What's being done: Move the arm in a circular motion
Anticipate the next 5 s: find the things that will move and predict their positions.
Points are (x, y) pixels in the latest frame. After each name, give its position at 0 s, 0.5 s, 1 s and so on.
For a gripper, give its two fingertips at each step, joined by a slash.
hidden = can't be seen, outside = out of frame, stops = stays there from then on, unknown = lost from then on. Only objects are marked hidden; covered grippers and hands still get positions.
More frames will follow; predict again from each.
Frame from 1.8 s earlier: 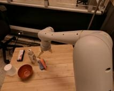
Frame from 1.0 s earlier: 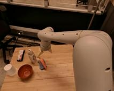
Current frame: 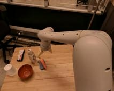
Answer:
robot's right gripper: (38, 57)/(50, 53) (38, 51)/(49, 47) (47, 44)/(57, 41) (54, 50)/(65, 47) (49, 61)/(60, 57) (37, 64)/(48, 58) (37, 52)/(47, 46) (48, 48)/(58, 43) (54, 54)/(65, 50) (47, 64)/(58, 58) (33, 62)/(43, 53)

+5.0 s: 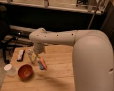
robot's right gripper: (33, 62)/(43, 53) (40, 47)/(49, 41) (54, 50)/(64, 45) (55, 59)/(65, 52) (39, 64)/(47, 54) (31, 50)/(38, 41) (46, 39)/(56, 32) (57, 52)/(68, 46) (43, 65)/(53, 58) (30, 59)/(37, 50) (42, 47)/(49, 40)

